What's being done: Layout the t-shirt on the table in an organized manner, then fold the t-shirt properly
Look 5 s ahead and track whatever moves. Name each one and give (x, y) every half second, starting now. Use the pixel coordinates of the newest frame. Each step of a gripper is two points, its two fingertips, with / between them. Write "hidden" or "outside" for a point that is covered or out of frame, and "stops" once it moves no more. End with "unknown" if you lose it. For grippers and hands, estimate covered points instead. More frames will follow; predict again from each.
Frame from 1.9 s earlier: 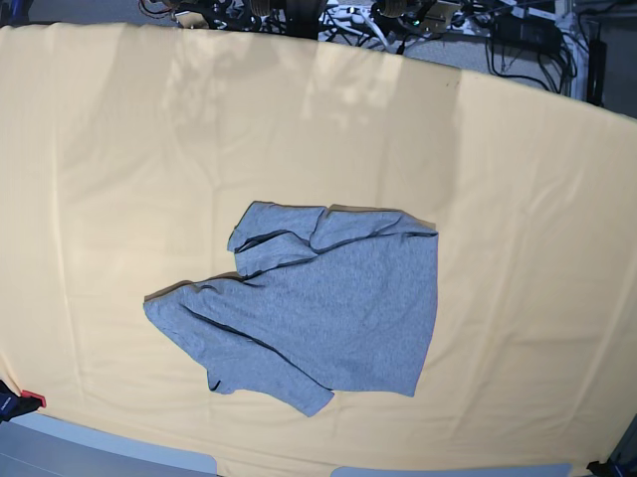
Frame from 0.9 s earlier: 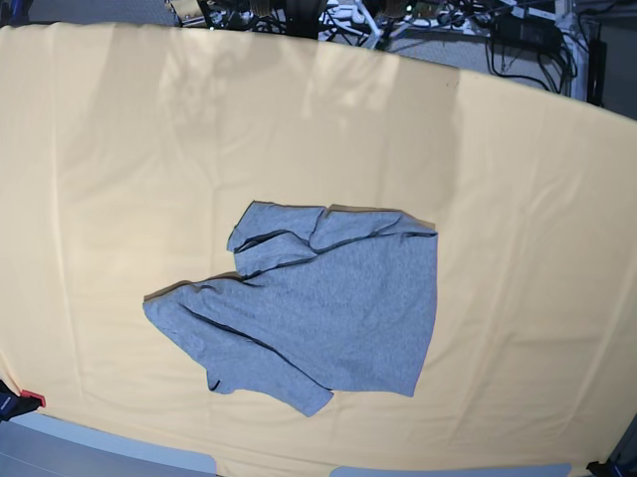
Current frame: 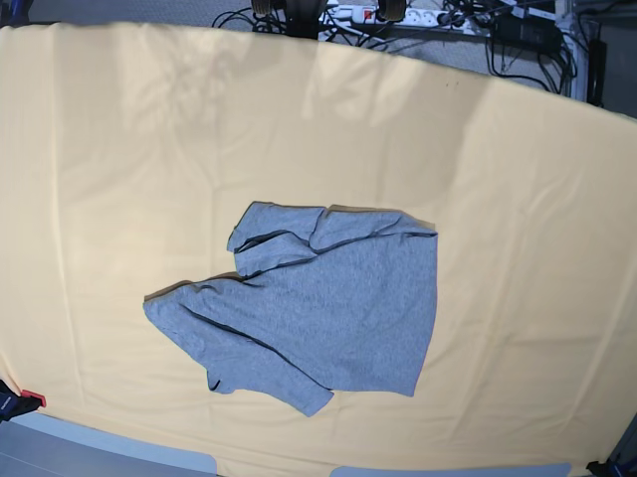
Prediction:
grey-blue t-shirt: (317, 303) (317, 303) (317, 303) (317, 303) (317, 303) (317, 303) (317, 304) (318, 302) (327, 292) (344, 276) (352, 271)
robot's left gripper: outside (468, 24)/(468, 24) (483, 105)/(483, 104) (419, 173)/(419, 172) (327, 214)/(327, 214) (279, 226)/(264, 198) (288, 238)/(271, 212) (283, 217)/(281, 214) (410, 201)/(409, 197) (521, 217)/(520, 214) (515, 214)/(513, 210)
robot's right gripper: outside outside (121, 41)/(119, 42) (124, 121)/(123, 122) (132, 114)/(130, 114) (135, 105)/(133, 106) (141, 106)/(139, 107) (141, 106)/(139, 107) (170, 127)/(168, 128) (226, 145)/(198, 166) (272, 178)/(247, 203)

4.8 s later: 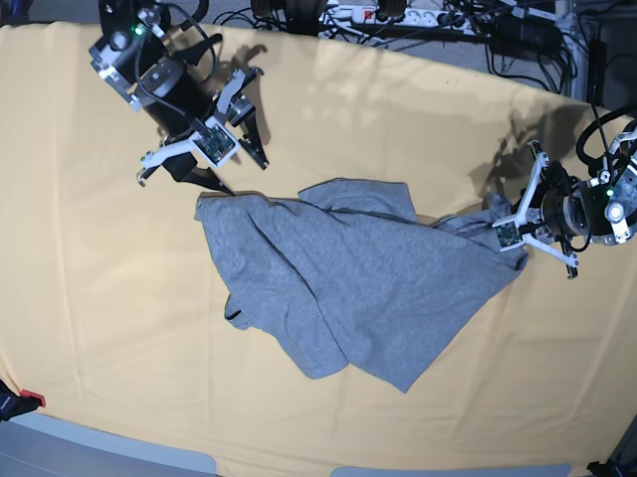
grey-blue t-shirt: (352, 271) (352, 271) (353, 273) (361, 273) (338, 286) (323, 312) (323, 309) (321, 308) stops
robot's left gripper: (519, 219)/(518, 215) (512, 211)/(510, 207) (508, 212)/(507, 209) (495, 193)/(495, 189) (524, 196)/(523, 193) (584, 300)/(583, 297) (598, 308)/(596, 305) (570, 298)/(568, 295) (545, 291)/(543, 288) (538, 292)/(536, 289) (538, 292)/(536, 289)
robot's right gripper: (266, 168)/(237, 194) (267, 195)/(244, 220) (254, 219)/(252, 221) (179, 296)/(176, 298) (142, 397)/(139, 398) (141, 417)/(139, 418) (195, 403)/(166, 423) (248, 257)/(231, 291) (329, 210)/(311, 249) (333, 200)/(317, 235) (309, 231)/(308, 234)

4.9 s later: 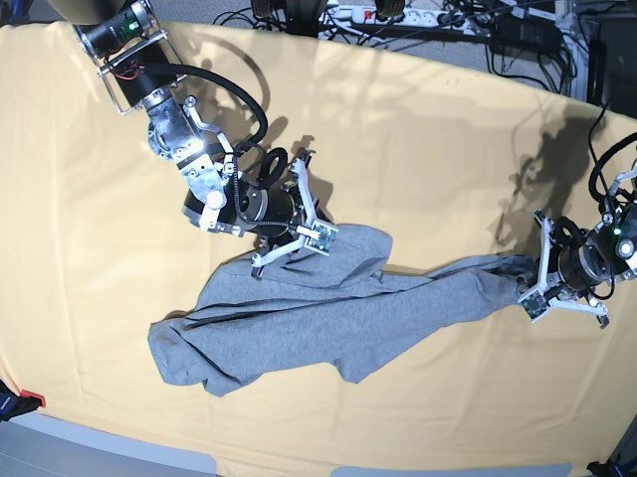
grey-blue t-shirt: (320, 309) (309, 317) (297, 286) (272, 242) (266, 201) (289, 178) (293, 171) (297, 164) stops
robot's left gripper: (538, 292)/(536, 289) (523, 275)/(521, 271) (488, 248)/(487, 244) (487, 247)/(485, 243) (495, 201)/(494, 197) (539, 146)/(539, 142) (531, 81)/(531, 77) (537, 119)/(534, 85) (547, 164)/(541, 128) (529, 166)/(523, 132) (526, 167)/(520, 133)
robot's right gripper: (321, 226)/(319, 230) (254, 278)/(252, 282) (154, 215)/(151, 219) (147, 77)/(145, 80) (154, 4)/(152, 7) (143, 8)/(140, 11) outside (155, 32)/(130, 67) (135, 168)/(104, 191) (150, 182)/(129, 189) (123, 184)/(121, 185)

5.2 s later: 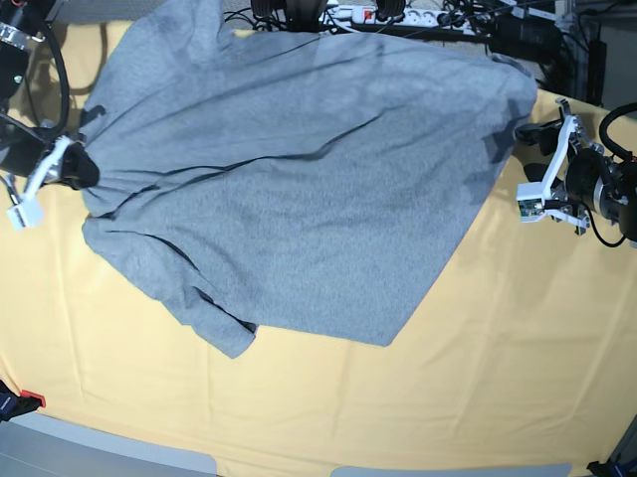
grey-blue t-shirt: (293, 166) (277, 163) (274, 161) (274, 161) (274, 161) (281, 167) (302, 204) (282, 190) (276, 184) stops
robot's left gripper: (527, 167)/(521, 133) (534, 210)/(523, 176) (498, 253)/(481, 223) (474, 308)/(452, 297) (411, 309)/(391, 306) (398, 322)/(397, 322) (439, 396)/(438, 396) (330, 363)/(329, 362) (280, 340)/(260, 330) (333, 342)/(314, 333) (343, 296)/(322, 286)
robot's right gripper: (95, 187)/(92, 188) (57, 149)/(54, 149) (58, 114)/(53, 115) (79, 138)/(58, 145) (74, 178)/(54, 186) (77, 183)/(57, 191) (79, 189)/(61, 198) stops

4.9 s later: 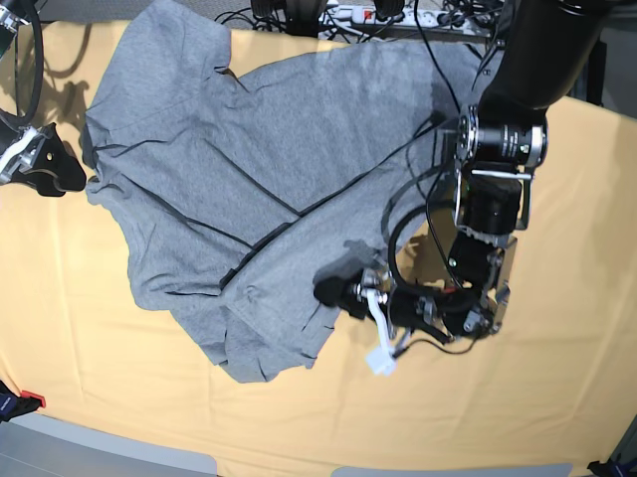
grey-blue t-shirt: (273, 181) (271, 181) (271, 181) (271, 181) (271, 181) (271, 181) (272, 181) (275, 187) (286, 202) (301, 214) (307, 218)
robot's left gripper: (344, 303)/(324, 294) (322, 308)/(321, 308) (357, 329)/(356, 328) (347, 295)/(325, 282) (340, 298)/(340, 298) (340, 338)/(330, 332) (341, 283)/(332, 278) (333, 326)/(331, 325) (403, 366)/(401, 365) (448, 339)/(440, 336) (446, 304)/(444, 303)
robot's right gripper: (79, 188)/(61, 197) (79, 188)/(61, 197) (80, 188)/(62, 197) (79, 188)/(61, 197) (79, 188)/(61, 197) (80, 188)/(62, 197) (79, 188)/(61, 197) (79, 188)/(61, 197) (80, 188)/(62, 197) (78, 214)/(60, 224) (78, 217)/(59, 227)

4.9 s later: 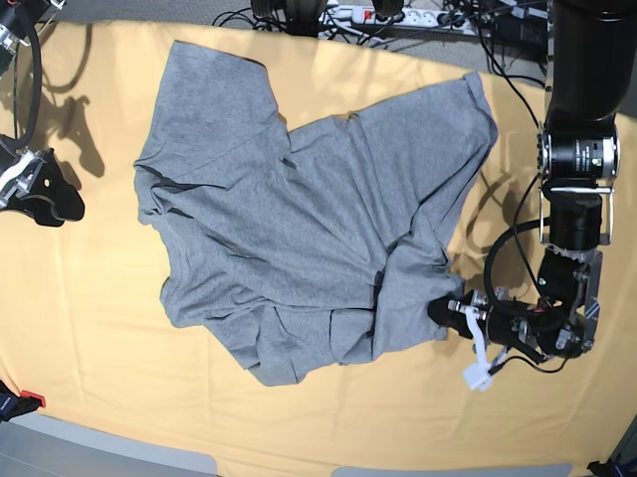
grey-blue t-shirt: (307, 218) (309, 219) (309, 219) (309, 219) (309, 219) (309, 219) (309, 219) (310, 219) (317, 224) (329, 227) (330, 227)
robot's left gripper: (438, 311)/(436, 310) (462, 316)/(460, 315) (500, 320)/(478, 313) (541, 326)/(513, 324) (495, 331)/(472, 324) (472, 341)/(445, 333) (463, 327)/(438, 323) (431, 323)/(428, 323) (499, 384)/(496, 384) (555, 356)/(552, 356) (555, 347)/(551, 347)
robot's right gripper: (78, 217)/(59, 227) (78, 217)/(59, 227) (78, 217)/(59, 227) (78, 217)/(59, 227) (77, 218)/(59, 227) (78, 217)/(59, 226) (78, 217)/(59, 227) (78, 217)/(59, 226) (77, 218)/(59, 227) (130, 247)/(108, 260) (165, 292)/(137, 304)

